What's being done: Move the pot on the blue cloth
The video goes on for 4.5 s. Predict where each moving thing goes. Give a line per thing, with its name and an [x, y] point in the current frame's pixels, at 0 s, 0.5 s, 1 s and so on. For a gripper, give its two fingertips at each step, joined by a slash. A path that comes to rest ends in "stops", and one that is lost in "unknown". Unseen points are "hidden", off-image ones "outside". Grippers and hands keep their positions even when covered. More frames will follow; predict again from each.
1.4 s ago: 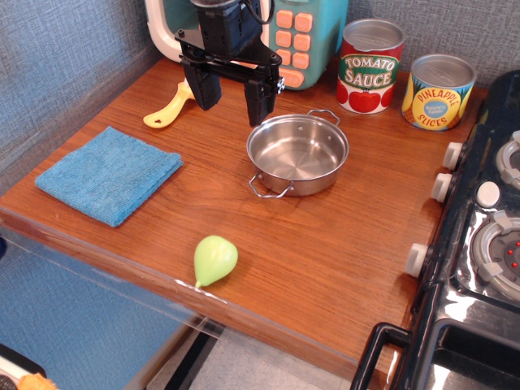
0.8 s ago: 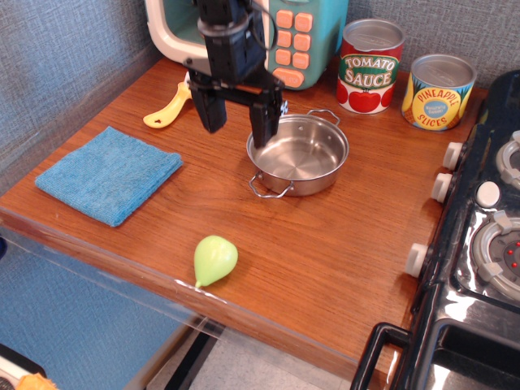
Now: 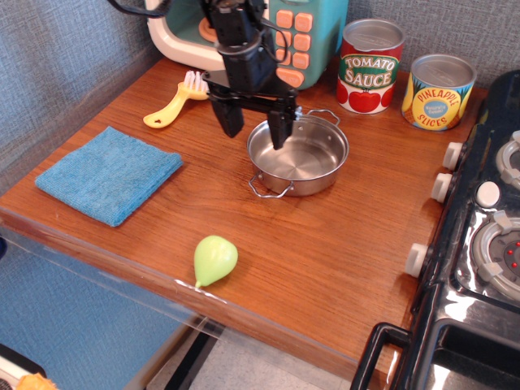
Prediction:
small steel pot: [297, 154] [300, 156] [311, 140] [334, 99] [207, 97] [107, 117] [99, 156] [98, 161] stops
black robot gripper: [232, 135]/[279, 147] [245, 150]/[270, 157] [259, 143]/[272, 148] [275, 105]/[288, 109] [154, 105]/[168, 108] [61, 120]/[75, 124] [52, 154]/[66, 159] [51, 155]/[66, 160] [44, 156]/[79, 167] [67, 115]/[118, 132]

